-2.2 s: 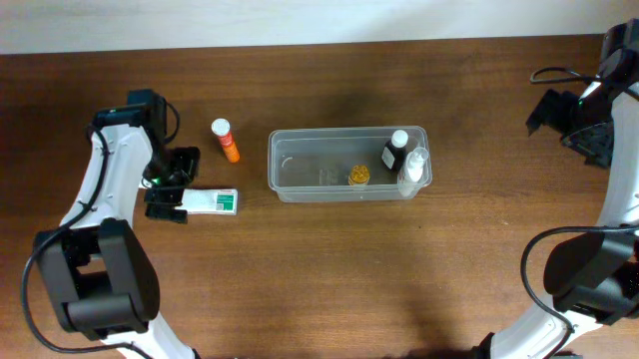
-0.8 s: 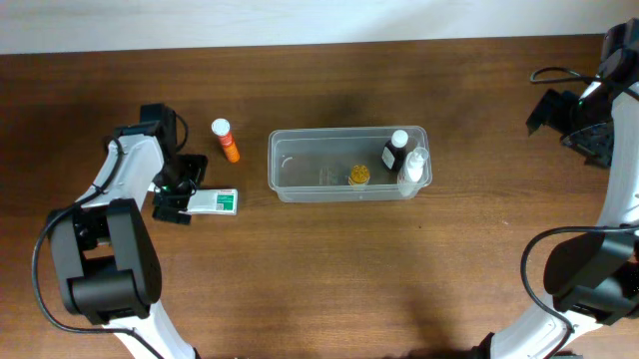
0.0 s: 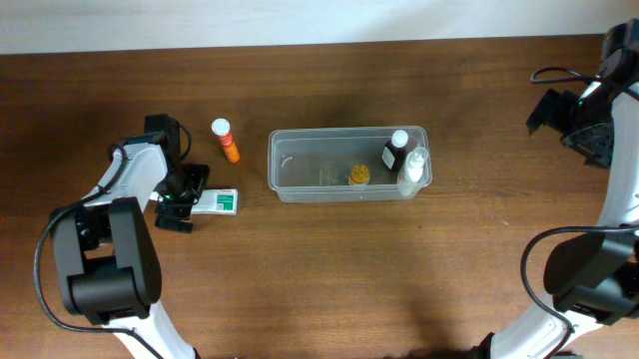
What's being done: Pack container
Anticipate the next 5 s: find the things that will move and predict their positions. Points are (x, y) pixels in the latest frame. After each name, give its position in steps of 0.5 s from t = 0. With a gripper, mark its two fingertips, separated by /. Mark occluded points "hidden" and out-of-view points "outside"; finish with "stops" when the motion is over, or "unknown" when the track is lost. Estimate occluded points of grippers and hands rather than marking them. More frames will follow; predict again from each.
white and green box: (207, 201) (207, 203) (207, 204) (208, 206) (206, 207) (189, 197) (151, 148) (210, 123) (285, 134) (302, 139) (303, 139)
robot's left gripper: (190, 232)/(203, 193) (190, 233)/(204, 193) (191, 230)/(203, 194) (198, 222)/(206, 200) (200, 219)/(206, 203) (179, 219)/(184, 202) (132, 162)/(139, 143) (212, 119)/(228, 100) (287, 129)/(306, 116) (290, 137)/(308, 125) (292, 134)/(313, 132)

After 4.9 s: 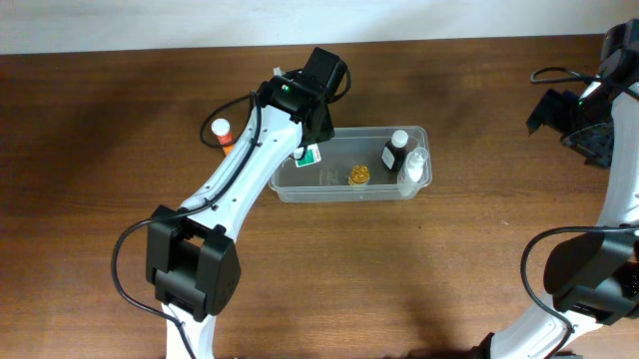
white and green box: (303, 139) (303, 139) (308, 146) (309, 154) (309, 155) (309, 155) (309, 155) (309, 155) (309, 155) (310, 160) (309, 164)
robot's left gripper: (292, 136)/(313, 131) (293, 131)/(314, 136) (293, 130)/(311, 141) (293, 128)/(310, 146) (295, 125)/(311, 143) (291, 129)/(322, 141) (294, 140)/(338, 139) (291, 146)/(333, 144) (296, 138)/(329, 137) (300, 137)/(326, 138) (302, 136)/(324, 139)

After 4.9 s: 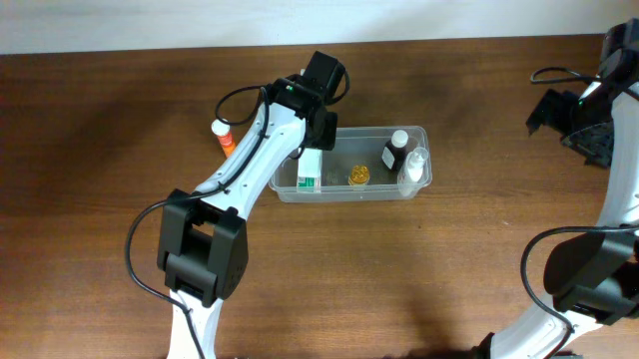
robot's left gripper: (302, 136)/(324, 139) (299, 142)/(321, 145) (296, 142)/(326, 146) (267, 100)/(316, 108) (184, 105)/(237, 101) (195, 103)/(245, 100) (202, 119)/(250, 117) (205, 124)/(251, 122) (208, 130)/(253, 128) (216, 133)/(247, 132) (224, 133)/(240, 133)

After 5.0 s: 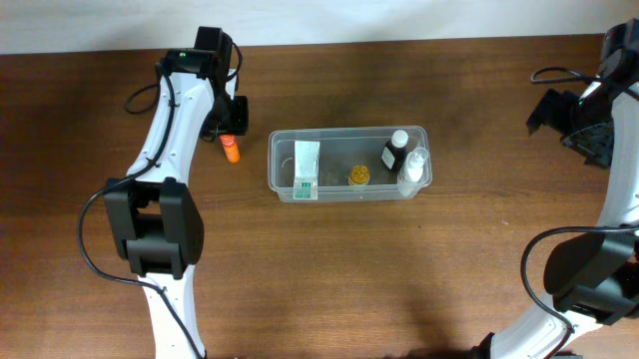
orange tube with white cap: (229, 141) (231, 142) (281, 128) (330, 114) (367, 118) (369, 136) (368, 146) (369, 147) (371, 147) stops
robot's left gripper: (224, 133)/(240, 133) (225, 134)/(237, 133) (226, 88)/(239, 88) (321, 89)/(334, 92) (371, 110)/(383, 115) (369, 126)/(380, 130) (368, 135)/(378, 139) (367, 136)/(380, 141) (371, 132)/(384, 136) (372, 130)/(392, 137) (370, 101)/(404, 114)

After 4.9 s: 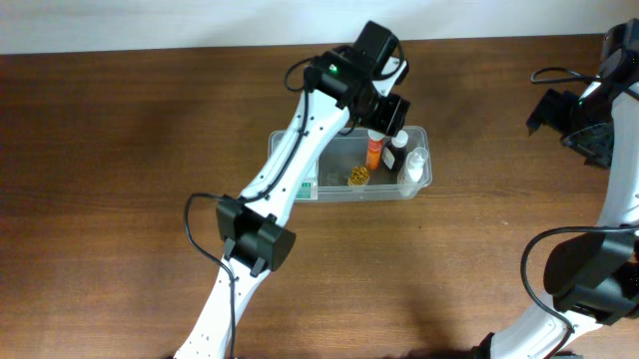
robot's left gripper: (373, 111)/(404, 123) (291, 80)/(334, 89) (227, 70)/(285, 79) (194, 155)/(256, 164) (184, 219)/(244, 224) (192, 251)/(247, 254) (198, 222)/(251, 231) (208, 213)/(259, 224) (196, 222)/(248, 231) (173, 225)/(227, 227) (161, 230)/(215, 229)

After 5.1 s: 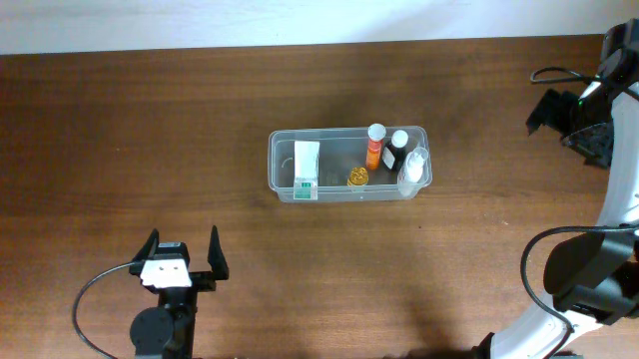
robot's right gripper: (531, 130)/(578, 158) (531, 130)/(578, 158) (531, 130)/(578, 158) (531, 130)/(578, 158) (532, 130)/(578, 158) (545, 100)/(599, 130) (508, 164)/(563, 183) (482, 208)/(532, 217) (464, 211)/(515, 211) (460, 210)/(511, 210) (454, 217)/(504, 217)

